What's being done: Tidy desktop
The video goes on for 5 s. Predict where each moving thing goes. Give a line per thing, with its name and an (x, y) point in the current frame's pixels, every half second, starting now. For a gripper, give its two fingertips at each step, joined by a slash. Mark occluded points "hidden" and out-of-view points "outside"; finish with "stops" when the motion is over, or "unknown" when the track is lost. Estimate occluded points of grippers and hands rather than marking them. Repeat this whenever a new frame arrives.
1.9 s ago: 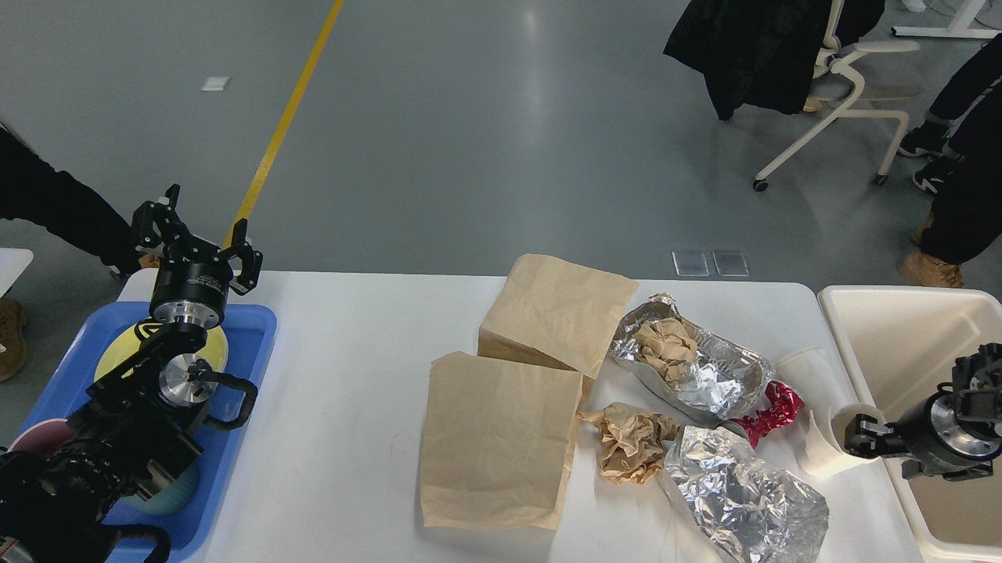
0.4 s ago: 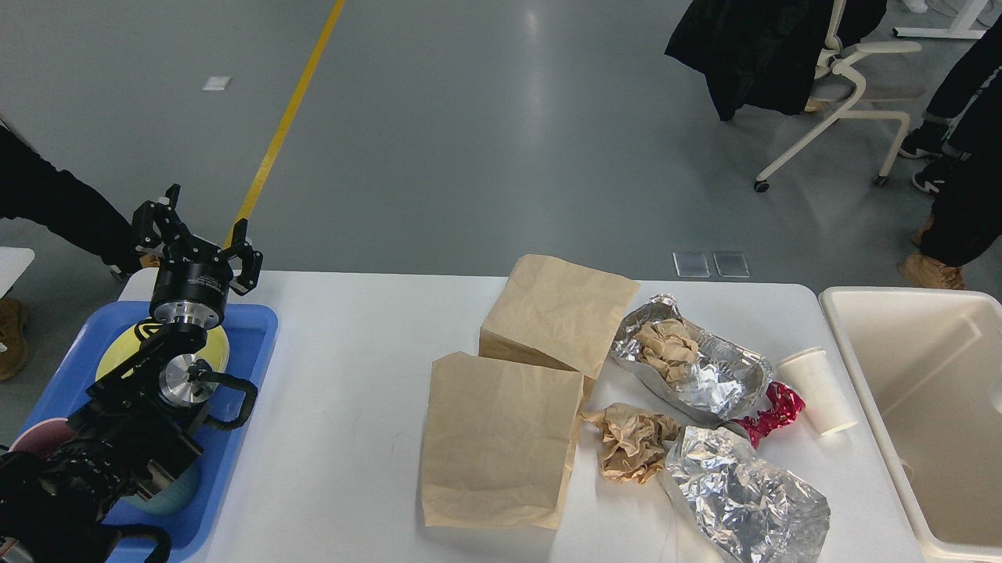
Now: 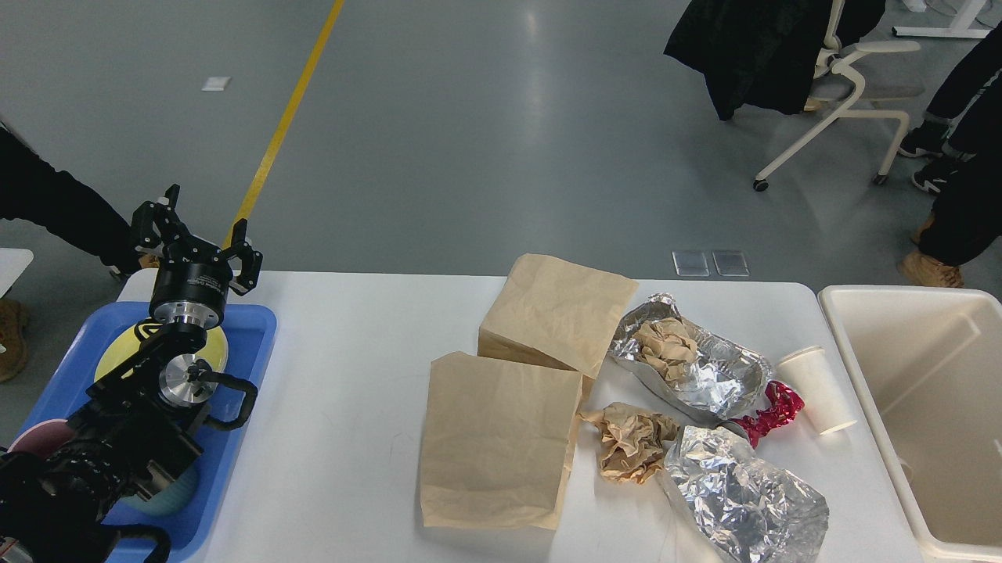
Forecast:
white paper cup: hidden (950, 486) (913, 497) hidden hidden hidden hidden hidden hidden hidden hidden
robot's right gripper: outside (983, 497)/(983, 497) (950, 472)/outside (1000, 351)/outside (723, 204)/(804, 187) (677, 213)/(755, 196) (622, 203)/(691, 191) (588, 280)/(652, 279) (585, 264)/(638, 290) (570, 304)/(619, 330) (558, 315)/(607, 342)

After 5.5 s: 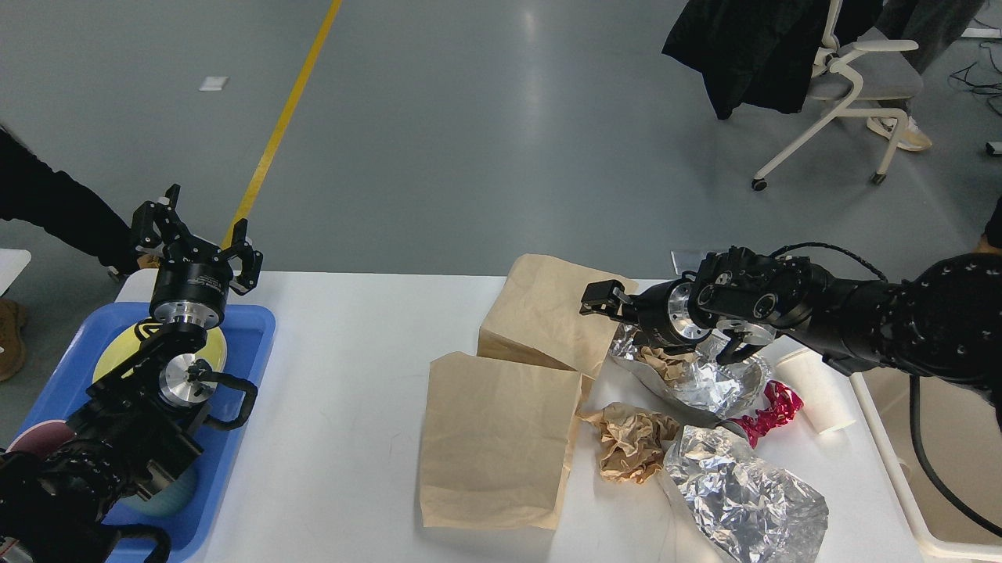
boxy brown paper bag: (556, 321) (559, 322) (559, 321) (556, 319) (540, 313) (542, 301) (648, 247) (813, 208) (993, 305) (976, 373) (958, 441)
robot's right gripper: (584, 310)/(632, 338) (589, 333)/(637, 362) (575, 341)/(623, 369) (580, 356)/(580, 356) (571, 351)/(571, 351) (571, 325)/(571, 325) (595, 193)/(595, 193) (787, 172)/(787, 172) outside outside outside

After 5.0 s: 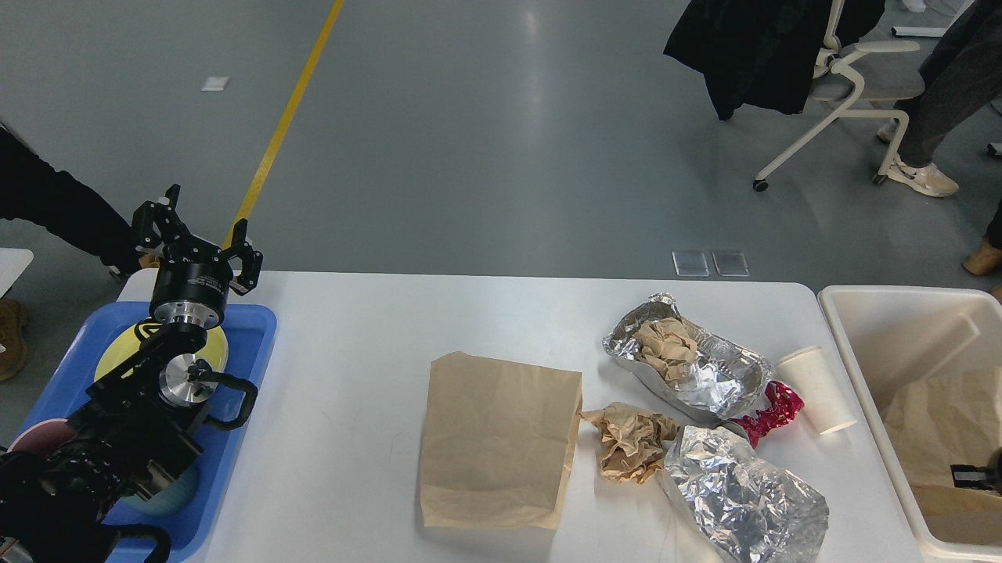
boxy brown paper bag: (958, 441) (945, 444) (916, 419) stops
robot's right gripper: outside (955, 481)/outside outside (898, 199)/(996, 194) (645, 178)/(724, 159) (669, 197)/(747, 183) (593, 370)/(660, 345) (545, 448)/(616, 456) (542, 457)/(608, 483) (545, 468)/(605, 498) (517, 468)/(575, 499)

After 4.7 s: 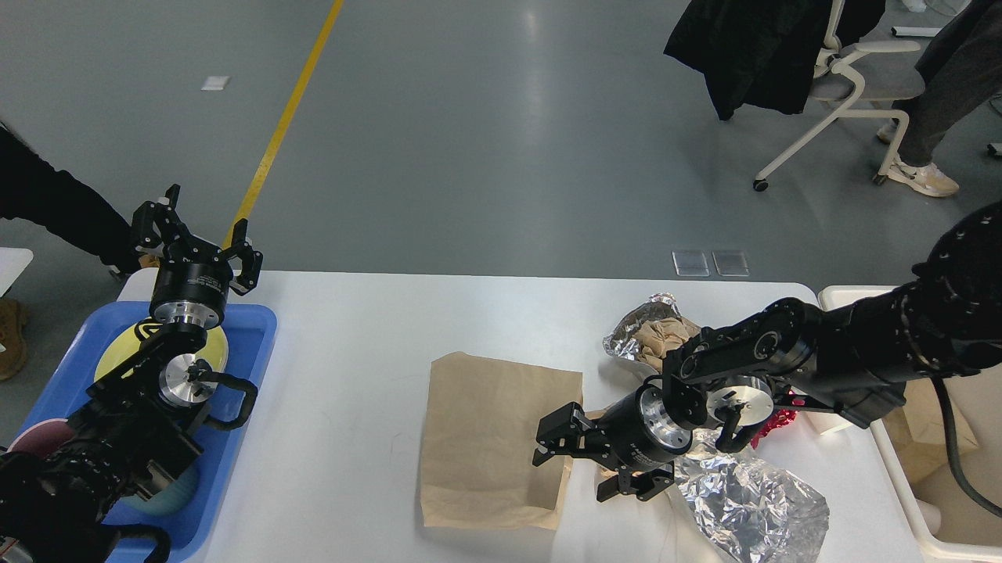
flat brown paper bag: (499, 441) (499, 442) (499, 445) (507, 435) (543, 343) (583, 254) (915, 248) (996, 315) (966, 393) (942, 442) (920, 462)
robot's right gripper: (536, 465)/(595, 497) (529, 485)/(548, 495) (538, 508)/(538, 508) (539, 521)/(539, 521) (555, 449)/(555, 449) (653, 308)/(653, 308) outside outside outside (978, 510)/(978, 510) (913, 497)/(991, 504)

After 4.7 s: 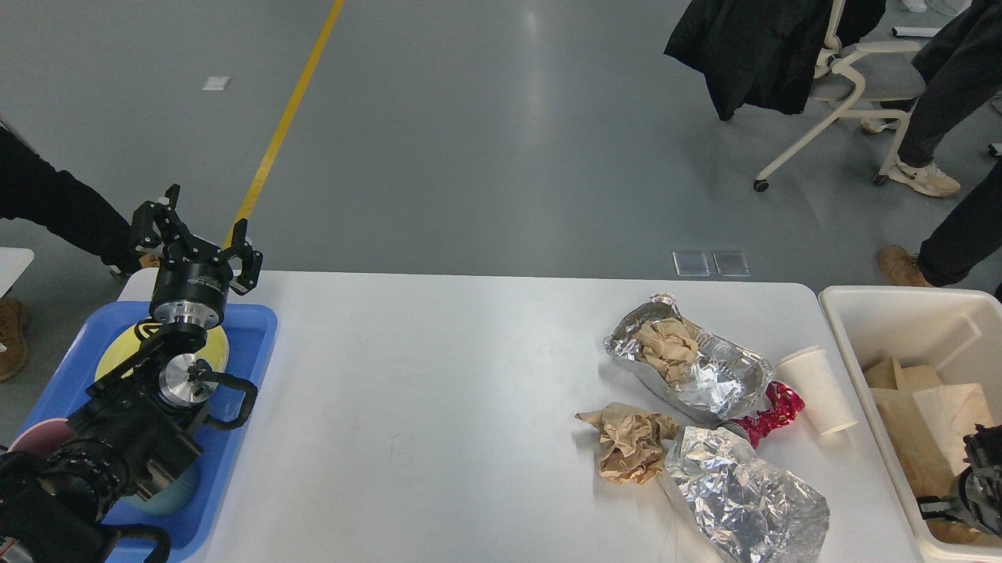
flat brown paper bag: (936, 455) (911, 466) stops
robot's right gripper: (968, 517)/(968, 517) (936, 480)/outside outside (832, 184)/(926, 165) (660, 246)/(738, 224) (785, 289)/(865, 285) (808, 353)/(880, 353) (795, 383)/(857, 371) (800, 377)/(864, 372) (781, 368)/(844, 366) (794, 371)/(844, 369)

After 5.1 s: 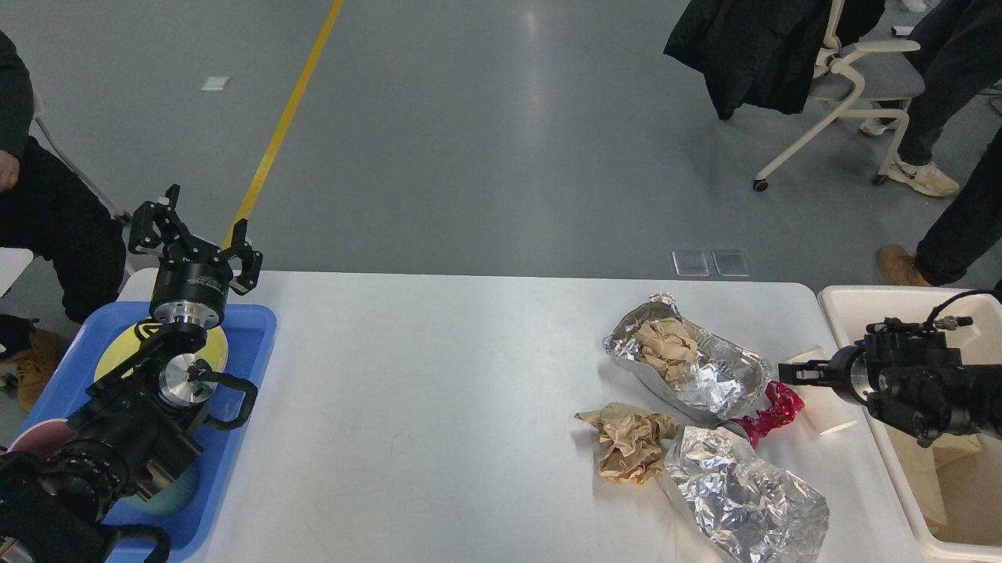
white paper cup: (817, 389) (816, 393) (808, 396) (801, 393) (802, 385) (844, 351) (894, 279) (816, 215) hidden hidden (982, 461)
crushed red can: (761, 418) (758, 419) (750, 424) (742, 431) stops
robot's right gripper: (797, 371)/(843, 370) (793, 379)/(826, 378) (782, 384)/(842, 383) (779, 393)/(823, 393) (794, 396)/(805, 395) (836, 360)/(847, 361) (886, 282)/(901, 282) (803, 214)/(817, 213) outside outside (972, 470)/(983, 470)

